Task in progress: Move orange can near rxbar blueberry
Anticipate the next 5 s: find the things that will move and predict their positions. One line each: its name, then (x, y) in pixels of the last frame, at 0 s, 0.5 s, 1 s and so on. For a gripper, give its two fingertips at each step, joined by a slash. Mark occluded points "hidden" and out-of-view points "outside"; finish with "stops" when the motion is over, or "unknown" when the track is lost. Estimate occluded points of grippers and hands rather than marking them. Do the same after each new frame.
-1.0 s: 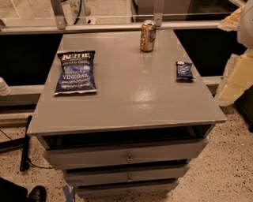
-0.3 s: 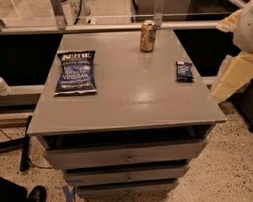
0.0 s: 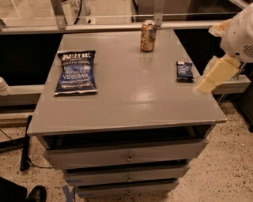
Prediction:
orange can: (148, 36) (148, 36) (148, 36) (148, 36) (148, 36) (148, 36) (148, 36) (148, 36) (148, 36) (154, 35) (165, 37)
robot gripper with yellow fingers: (198, 91)/(210, 31) (175, 74)/(194, 27) (158, 58)/(179, 24) (159, 58)/(182, 24) (155, 54)/(177, 25) (149, 49)/(169, 26) (144, 44)/(163, 25) (142, 41)/(157, 25) (142, 37)/(152, 28) (149, 36)/(158, 27) (160, 37)/(169, 28)

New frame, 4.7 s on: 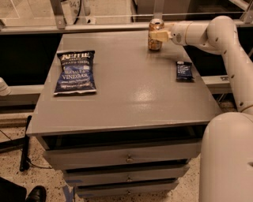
orange can: (156, 35) (169, 38) (176, 39) (181, 39) (186, 39) (194, 33) (192, 36) (189, 39) (189, 43) (188, 45) (187, 45)
robot gripper with yellow fingers: (151, 35)/(160, 26) (164, 38)/(174, 29) (171, 39)/(181, 31) (176, 40)/(186, 31) (181, 39)/(191, 31) (188, 34)/(199, 27) (187, 36)/(198, 30) (185, 39)/(196, 34) (184, 43)/(195, 37) (183, 45)/(194, 39) (179, 46)/(195, 39)

